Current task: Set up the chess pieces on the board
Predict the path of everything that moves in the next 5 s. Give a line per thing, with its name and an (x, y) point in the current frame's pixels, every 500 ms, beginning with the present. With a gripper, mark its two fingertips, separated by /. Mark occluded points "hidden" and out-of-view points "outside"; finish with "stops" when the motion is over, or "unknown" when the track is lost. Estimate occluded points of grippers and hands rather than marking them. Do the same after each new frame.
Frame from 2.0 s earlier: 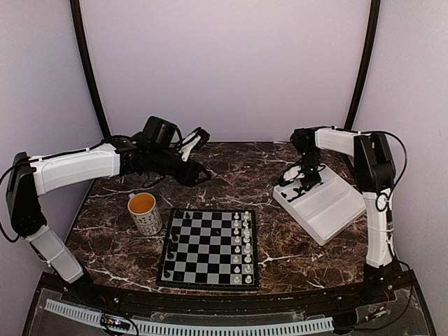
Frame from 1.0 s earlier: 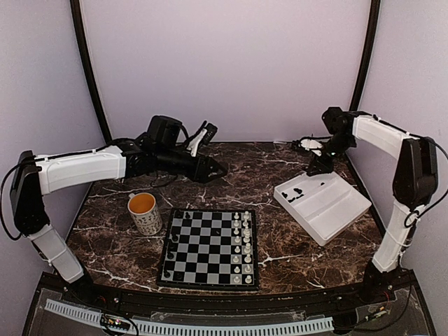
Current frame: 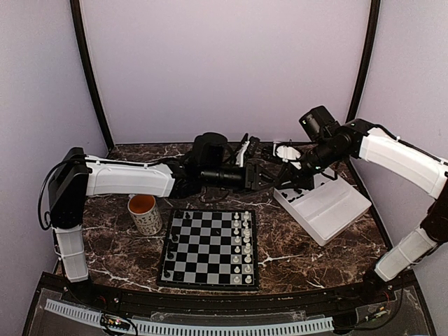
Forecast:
black chess piece: (275, 184) (268, 186) (262, 188) hidden hidden hidden (178, 222) stops
robot's left gripper: (272, 184)/(278, 182) (273, 184)/(275, 183) (244, 188)/(245, 188) (187, 209)/(189, 210) (182, 212)/(184, 213) (176, 220)/(178, 221) (177, 219)/(179, 220) (176, 220)/(178, 222) (174, 218)/(179, 223) (177, 200)/(186, 207) (209, 165)/(218, 171)
robot's right gripper: (277, 187)/(277, 182) (277, 188)/(277, 182) (296, 186)/(298, 171) (298, 198)/(302, 185) (298, 197)/(302, 184) (298, 197)/(302, 184) (298, 197)/(302, 184) (298, 198)/(302, 185) (297, 199)/(301, 186) (303, 190)/(307, 178) (300, 180)/(305, 174)

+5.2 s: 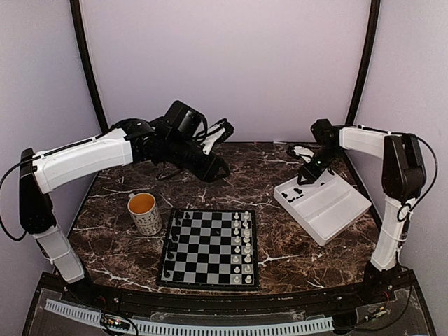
black chess knight: (298, 190) (298, 190) (298, 190) (301, 183) (291, 173) (277, 172) (272, 171) (269, 175) (266, 178) (202, 207) (167, 255)
robot's left gripper: (220, 167)/(228, 174) (223, 173)/(232, 179) (224, 177)/(233, 184) (230, 175)/(239, 180) (248, 161)/(257, 160) (264, 162)/(269, 159) (264, 167)/(270, 164) (268, 166)/(270, 165) (263, 174)/(264, 174) (195, 207)/(196, 208) (162, 251)/(164, 252)
robot's right gripper: (299, 183)/(305, 176) (298, 191)/(303, 186) (300, 193)/(303, 190) (303, 185)/(305, 183) (284, 174)/(286, 170) (275, 176)/(276, 172) (275, 170)/(276, 166) (275, 171)/(276, 167) (283, 179)/(287, 167) (306, 198)/(312, 188) (304, 195)/(310, 185)

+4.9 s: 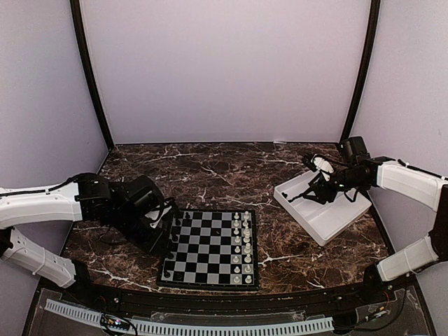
black chess knight: (168, 253) (160, 263) (162, 263) (168, 265) stops
robot's left gripper: (163, 249)/(165, 250) (160, 259)/(162, 260) (162, 258)/(164, 259) (167, 260)/(169, 261) (166, 261)/(169, 262) (165, 261)/(170, 263) (160, 255)/(170, 259) (178, 199)/(192, 205) (215, 179)/(227, 183) stops
robot's right gripper: (304, 195)/(310, 185) (304, 197)/(310, 186) (303, 198)/(310, 187) (303, 198)/(310, 187) (303, 199)/(309, 188) (302, 199)/(309, 188) (303, 200)/(309, 189) (297, 176)/(303, 169) (288, 196)/(292, 189) (284, 196)/(289, 189) (283, 196)/(287, 191)

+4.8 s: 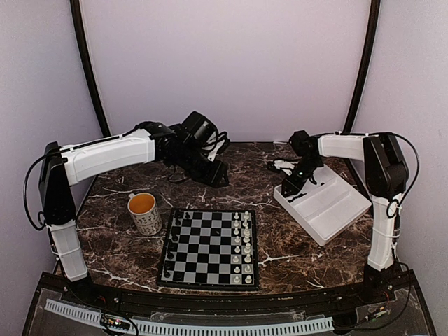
black chess pawn: (284, 195) (286, 195) (287, 188) (280, 172) (271, 164) (269, 163) (269, 163) (269, 163) (268, 163) (268, 162) (266, 159)
robot's left gripper: (217, 181)/(228, 184) (217, 181)/(228, 184) (219, 181)/(230, 184) (247, 165)/(257, 166) (265, 163)/(272, 161) (267, 157)/(269, 156) (265, 160)/(269, 157) (265, 159)/(268, 157) (263, 162)/(267, 159) (265, 160)/(267, 159) (265, 158)/(266, 157)
robot's right gripper: (283, 196)/(286, 191) (286, 199)/(289, 195) (289, 196)/(291, 193) (285, 170)/(287, 167) (272, 167)/(273, 165) stops

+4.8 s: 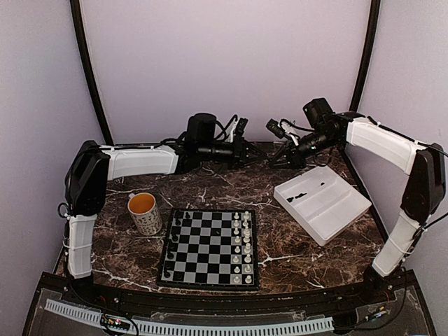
black chess pawn: (267, 160) (265, 157) (254, 158) (227, 182) (201, 206) (186, 221) stops
robot's left gripper: (265, 158)/(266, 157) (263, 157)/(264, 156) (250, 157)/(251, 156) (203, 186)/(205, 186) (187, 210)/(189, 211) (186, 217)/(188, 218) (185, 220)/(187, 221) (185, 219)/(186, 220) (183, 218)/(187, 221) (188, 200)/(195, 204) (231, 158)/(239, 159)
robot's right gripper: (270, 166)/(271, 164) (270, 167)/(271, 164) (274, 174)/(275, 171) (291, 179)/(293, 177) (291, 178)/(293, 176) (292, 178)/(293, 176) (292, 178)/(293, 177) (292, 178)/(293, 177) (291, 178)/(293, 176) (291, 179)/(292, 177) (270, 173)/(271, 170)

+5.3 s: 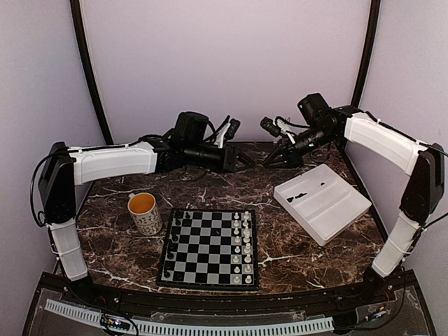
robot's left gripper: (249, 166)/(254, 165) (259, 161)/(261, 159) (260, 162)/(261, 160) (260, 162)/(261, 160) (260, 162)/(260, 161) (255, 165)/(256, 164) (219, 186)/(220, 186) (183, 226)/(185, 227) (183, 223)/(185, 224) (186, 226)/(188, 227) (185, 227)/(187, 228)
robot's right gripper: (265, 166)/(265, 163) (262, 167)/(263, 164) (262, 165)/(262, 162) (262, 164)/(262, 161) (262, 164)/(262, 161) (262, 164)/(264, 156) (278, 162)/(280, 154) stops

